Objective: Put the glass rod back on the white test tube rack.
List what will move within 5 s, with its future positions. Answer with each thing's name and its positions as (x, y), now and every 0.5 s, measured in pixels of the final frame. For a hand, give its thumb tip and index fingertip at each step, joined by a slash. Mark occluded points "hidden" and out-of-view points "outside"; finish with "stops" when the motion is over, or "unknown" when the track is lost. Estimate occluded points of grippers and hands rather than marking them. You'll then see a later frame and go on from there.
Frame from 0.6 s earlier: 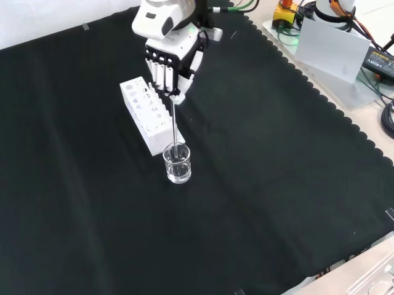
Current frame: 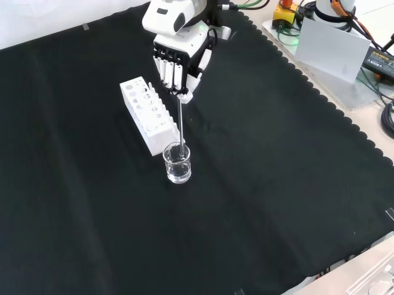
glass rod: (181, 125) (178, 111) (175, 97) (168, 82) (160, 68) (150, 55) (138, 41) (131, 28) (129, 20) (133, 18) (136, 20)
white five-fingered robot hand: (184, 100)/(178, 94) (180, 85)/(174, 79) (177, 71)/(170, 65) (170, 53)/(163, 47) (160, 38)/(153, 32) (149, 24)/(143, 19) (136, 9)/(131, 5) (129, 1)/(124, 0) (128, 0)/(123, 0) (132, 0)/(127, 0) (135, 0)/(130, 0)

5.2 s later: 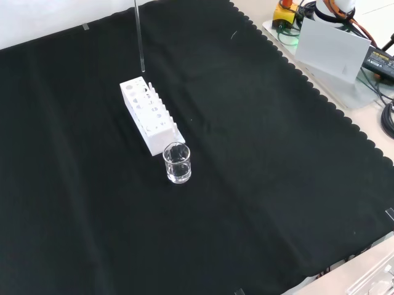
glass rod: (138, 22) (137, 36) (137, 42) (137, 47) (138, 50) (138, 53) (139, 56) (140, 69) (141, 76) (141, 81) (141, 81)
white five-fingered robot hand: (136, 0)/(131, 0) (134, 6)/(129, 4) (135, 11)/(129, 10) (135, 17)/(129, 16) (135, 20)/(130, 20) (135, 23)/(130, 23) (136, 26)/(130, 26) (137, 42)/(131, 44) (138, 51)/(132, 53) (140, 60)/(135, 63) (143, 57)/(132, 62)

